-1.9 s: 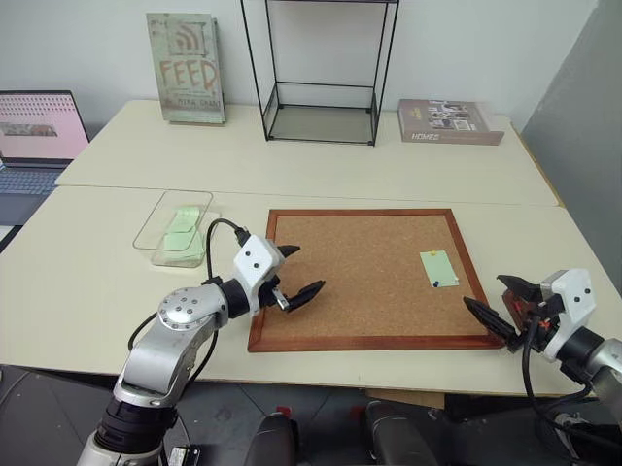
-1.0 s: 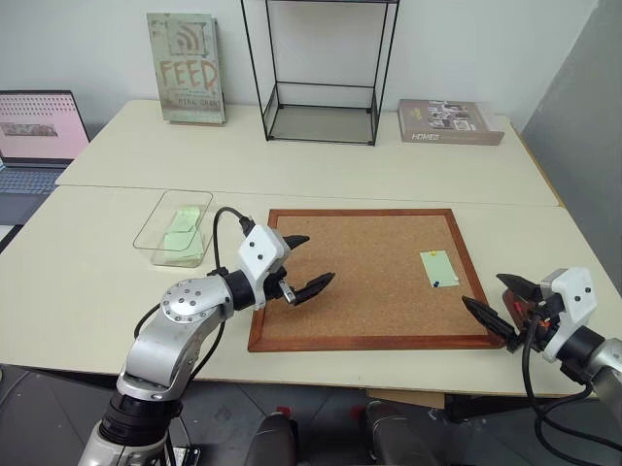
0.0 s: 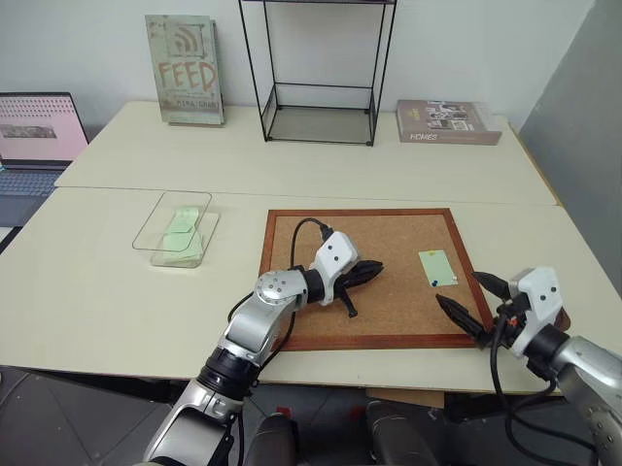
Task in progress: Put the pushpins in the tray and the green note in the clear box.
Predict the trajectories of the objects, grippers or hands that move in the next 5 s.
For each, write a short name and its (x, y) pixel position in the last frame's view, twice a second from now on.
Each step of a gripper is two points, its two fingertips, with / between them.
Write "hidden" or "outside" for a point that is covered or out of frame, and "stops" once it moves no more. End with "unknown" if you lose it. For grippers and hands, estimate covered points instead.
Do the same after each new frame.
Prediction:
yellow pushpin: (433, 253) (433, 253) (433, 253) (433, 253) (433, 244) (441, 233) hidden hidden (548, 308) stops
left gripper: (382, 263)/(384, 267) (376, 275)/(377, 278) (375, 279)/(376, 282) (374, 281)/(375, 283) (374, 281)/(375, 284) (376, 282)/(377, 285) stops
right gripper: (435, 294)/(471, 274) (423, 262)/(455, 247) (425, 259)/(447, 247) (428, 254)/(435, 250) (429, 242)/(433, 239) (458, 244)/(461, 241) (536, 298)/(540, 295) (541, 305)/(546, 302) (521, 299)/(555, 285) (458, 284)/(494, 270) (447, 279)/(473, 269)

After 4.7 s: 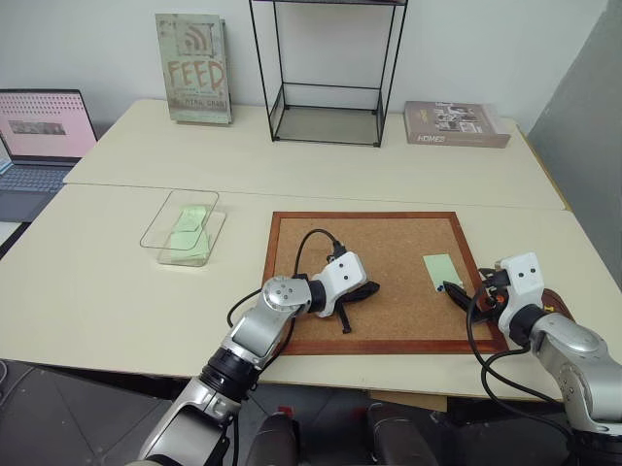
white pushpin: (460, 282) (459, 279) (459, 275) (482, 285) (520, 309) (557, 333) stops
right gripper: (443, 282)/(478, 269) (449, 277)/(470, 269) (455, 273)/(461, 269) (479, 283)/(484, 279) (515, 307)/(523, 301) (551, 331)/(562, 322) (518, 314)/(538, 303) (480, 297)/(491, 290) (441, 280)/(444, 278) (437, 282)/(445, 278) (437, 287)/(443, 283)

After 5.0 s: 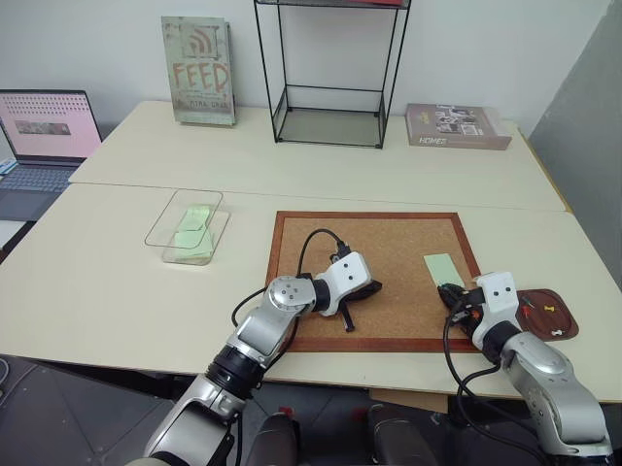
blue pushpin: (440, 287) (443, 269) (447, 251) (438, 235) (418, 228) (408, 226) (414, 222) (473, 240) (551, 291) (547, 313) (530, 307)
green note: (443, 272) (442, 264) (440, 256) (429, 245) (408, 240) (399, 237) (396, 238) (400, 249) (413, 257) (419, 258) (401, 241)
left gripper: (382, 283)/(383, 286) (384, 276)/(386, 282) (387, 269)/(389, 277) (391, 247)/(400, 268) (400, 231)/(415, 258) (404, 233)/(416, 248) (404, 245)/(407, 247) (402, 256)/(404, 259) (414, 263)/(416, 266) (419, 265)/(421, 268) (404, 246)/(406, 249)
right gripper: (437, 287)/(443, 283) (441, 268)/(445, 265) (444, 249)/(447, 246) (435, 234)/(438, 230) (415, 227)/(418, 224) (405, 225)/(408, 222) (411, 221)/(414, 218) (470, 239)/(473, 236) (548, 291)/(551, 287) (545, 315)/(552, 309) (506, 292)/(526, 275)

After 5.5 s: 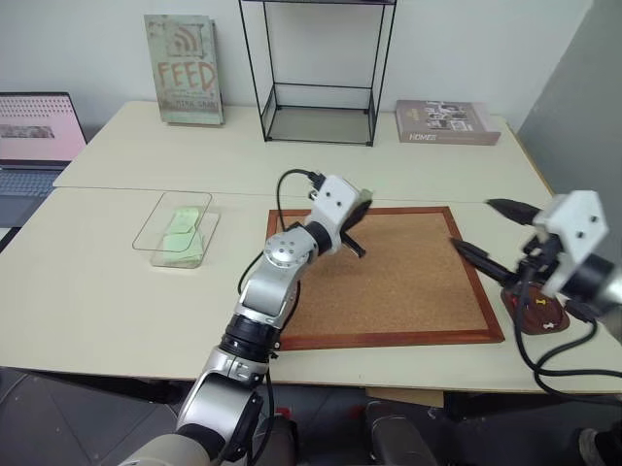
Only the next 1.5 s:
green note: (363, 197) (218, 186) (188, 212) (188, 225)
left gripper: (370, 199)/(372, 201) (223, 189)/(226, 191) (186, 204)/(193, 206) (164, 203)/(192, 204)
right gripper: (450, 239)/(486, 201) (361, 236)/(381, 197) (344, 251)/(360, 213) (342, 252)/(358, 216)

